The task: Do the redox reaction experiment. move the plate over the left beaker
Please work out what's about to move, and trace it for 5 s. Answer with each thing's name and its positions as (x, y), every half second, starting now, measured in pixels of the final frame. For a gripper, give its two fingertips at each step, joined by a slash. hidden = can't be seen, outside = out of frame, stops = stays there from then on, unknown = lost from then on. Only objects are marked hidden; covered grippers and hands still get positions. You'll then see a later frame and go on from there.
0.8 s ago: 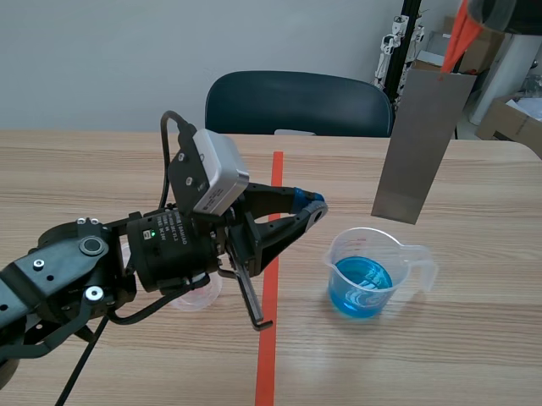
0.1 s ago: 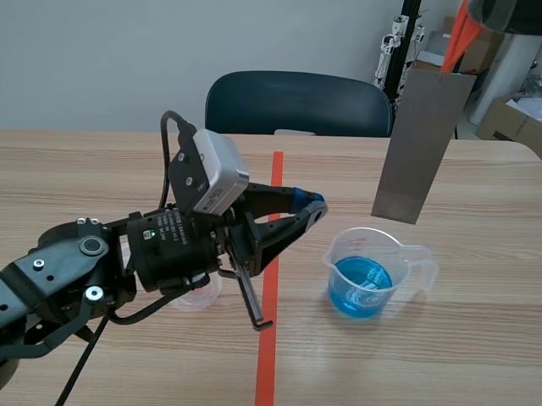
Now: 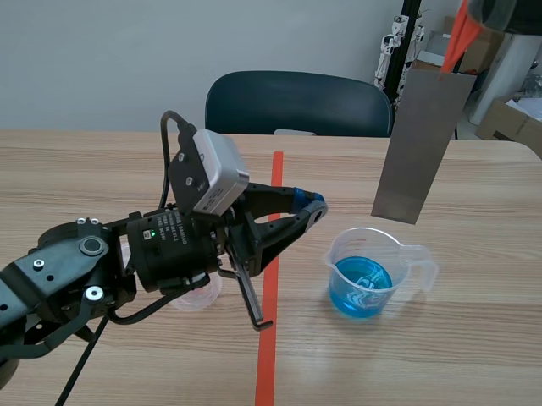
metal plate with orange ribbon: (421, 138) (421, 138) (412, 139) (399, 139) (371, 136) (327, 153) (278, 145) (220, 148) (163, 144) (132, 149) (128, 163)
robot's left gripper: (318, 205)/(318, 205) (318, 205)/(318, 205) (315, 233)/(315, 233) (257, 244)/(257, 244) (167, 235)/(167, 235) (126, 277)/(132, 284) (93, 282)/(119, 314) (27, 364)/outside outside outside outside/(72, 396)
robot's right gripper: outside outside outside (462, 16)/(462, 15) (423, 13)/(423, 12) (364, 31)/(365, 30) (283, 49)/(283, 49) (216, 27)/(217, 26) (129, 22)/(130, 21) (95, 29)/(96, 28) (92, 38)/(93, 38)

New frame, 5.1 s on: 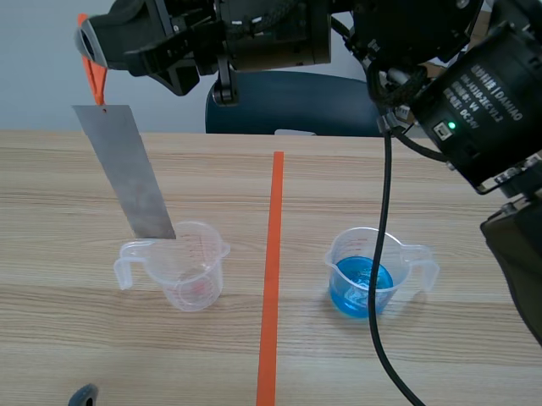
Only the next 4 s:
metal plate with orange ribbon: (126, 165) (146, 169) (150, 160) stops
robot's right gripper: (94, 41)/(95, 41) (116, 53)/(117, 53) (131, 36)/(132, 36) (130, 35)/(131, 35) (130, 40)/(131, 40) stops

